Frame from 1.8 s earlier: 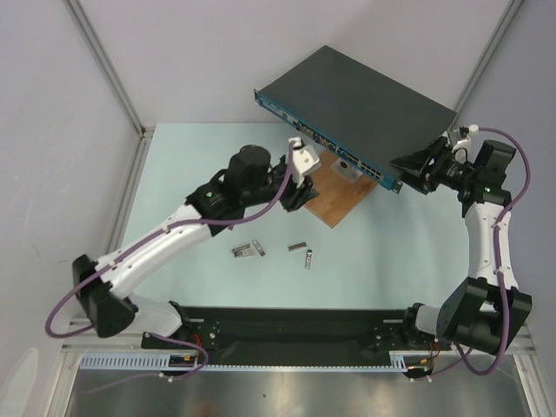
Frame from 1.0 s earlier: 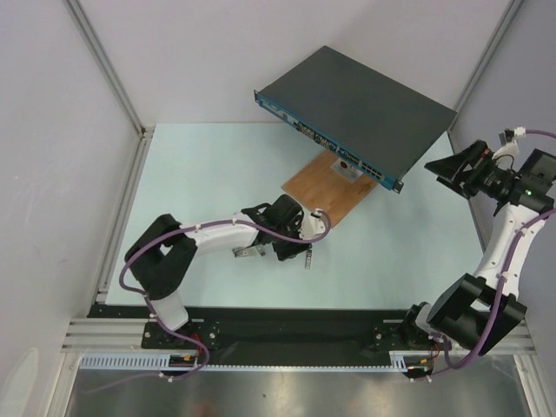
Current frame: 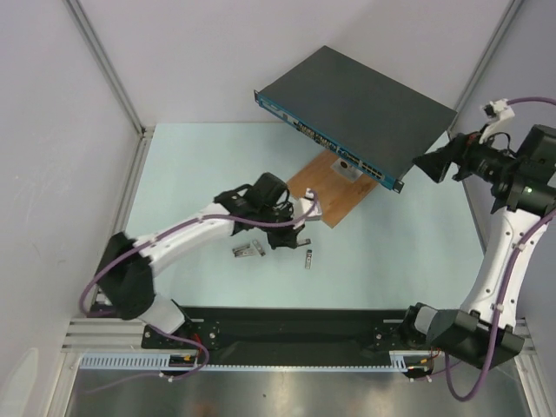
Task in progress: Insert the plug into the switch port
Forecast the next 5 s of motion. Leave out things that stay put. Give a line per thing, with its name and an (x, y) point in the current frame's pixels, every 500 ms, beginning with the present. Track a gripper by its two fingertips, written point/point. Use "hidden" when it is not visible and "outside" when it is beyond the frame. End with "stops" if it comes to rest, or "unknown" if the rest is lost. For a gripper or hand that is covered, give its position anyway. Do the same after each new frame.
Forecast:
small silver transceiver plug: (301, 242) (303, 250) (302, 260) hidden (298, 215) (295, 219) (295, 218) (302, 220) hidden hidden hidden
robot's left gripper: (295, 246)/(295, 246) (300, 254)/(300, 254) (299, 261)/(299, 261) (296, 246)/(297, 253) (272, 193)/(280, 219) (280, 210)/(282, 231) (288, 213)/(289, 228) (290, 216)/(290, 220) (305, 221)/(306, 225) (336, 187)/(339, 189) (344, 180)/(347, 182)
robot's right gripper: (416, 158)/(438, 151) (335, 224)/(339, 190) (310, 260)/(304, 240) (307, 245)/(307, 244) (307, 219)/(307, 218) (302, 228)/(302, 228) (300, 223)/(300, 223) (301, 224)/(301, 223) (333, 154)/(341, 149) (415, 151)/(430, 162) (407, 157)/(415, 173)

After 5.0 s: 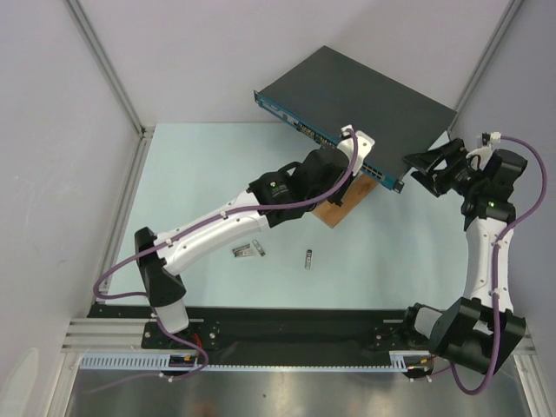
robot's left gripper: (344, 179)/(347, 182) (337, 176)/(340, 178) (340, 169)/(343, 171) (338, 171)/(341, 173) (338, 169)/(341, 171) (338, 166)/(341, 168) (338, 167)/(341, 169) (337, 168)/(341, 170) (339, 167)/(342, 169) (345, 164)/(348, 166) (345, 162)/(348, 164)

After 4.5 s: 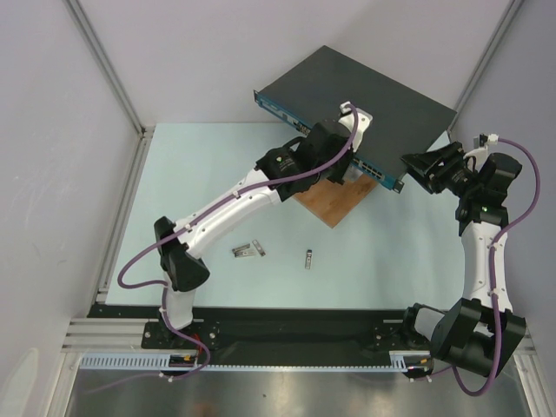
robot's left gripper: (345, 164)/(348, 166) (345, 162)/(348, 164) (346, 162)/(349, 164) (349, 160)/(352, 163) (337, 158)/(352, 169) (336, 159)/(337, 159) (343, 163)/(343, 163) (350, 157)/(350, 157) (352, 156)/(352, 156) (328, 183)/(332, 196) (315, 237)/(299, 256)

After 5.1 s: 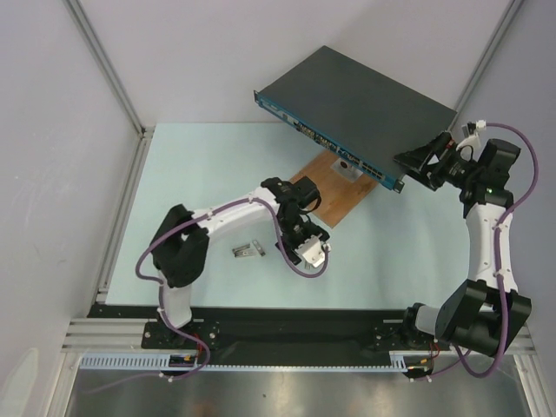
small silver transceiver plug: (308, 259) hidden hidden (308, 252) (312, 218) (320, 179) (334, 178) hidden hidden hidden hidden
robot's left gripper: (314, 246)/(297, 261) (316, 253)/(303, 260) (309, 257)/(301, 260) (299, 260)/(297, 262) (310, 211)/(311, 214) (313, 183)/(315, 186) (330, 180)/(332, 183) (335, 175)/(338, 180) (330, 176)/(336, 185) (333, 178)/(336, 182) (345, 179)/(348, 182)
robot's right gripper: (397, 156)/(408, 170) (402, 154)/(413, 167) (409, 154)/(420, 167) (410, 152)/(421, 164) (403, 149)/(413, 156) (354, 165)/(363, 163) (337, 171)/(343, 170) (342, 168)/(343, 168) (343, 168)/(343, 168) (343, 167)/(343, 167) (385, 142)/(397, 145)

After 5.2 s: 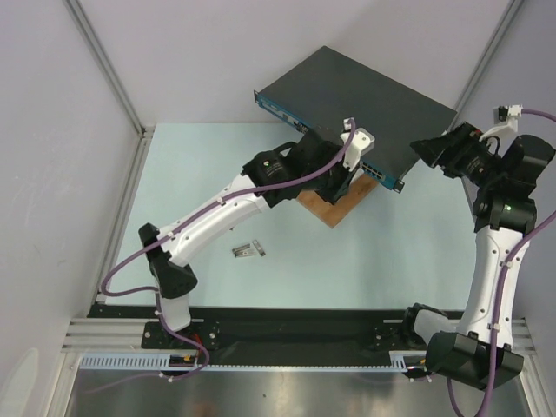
robot's left gripper: (344, 189)/(347, 192) (341, 188)/(344, 190) (339, 178)/(342, 180) (339, 177)/(342, 179) (341, 175)/(344, 177) (343, 174)/(346, 176) (345, 171)/(348, 173) (351, 165)/(357, 169) (332, 166)/(339, 171) (343, 171)/(343, 171) (350, 163)/(350, 163)
robot's right gripper: (413, 143)/(428, 150) (404, 161)/(415, 173) (397, 161)/(405, 171) stops

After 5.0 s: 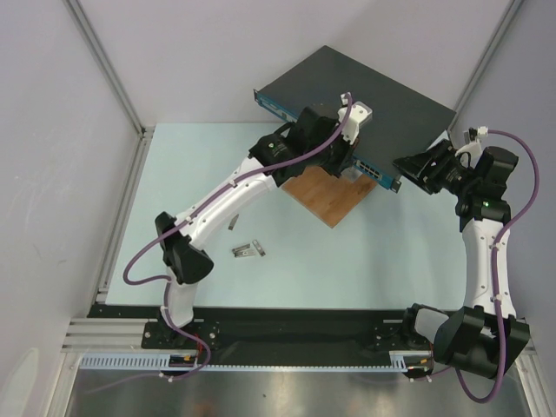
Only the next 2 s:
robot's left gripper: (351, 163)/(351, 163) (352, 160)/(352, 160) (353, 160)/(353, 160) (285, 150)/(309, 169) (213, 176)/(241, 186)
robot's right gripper: (394, 161)/(402, 171) (394, 161)/(402, 170) (395, 160)/(402, 170) (403, 158)/(416, 168) (422, 176)/(446, 179)

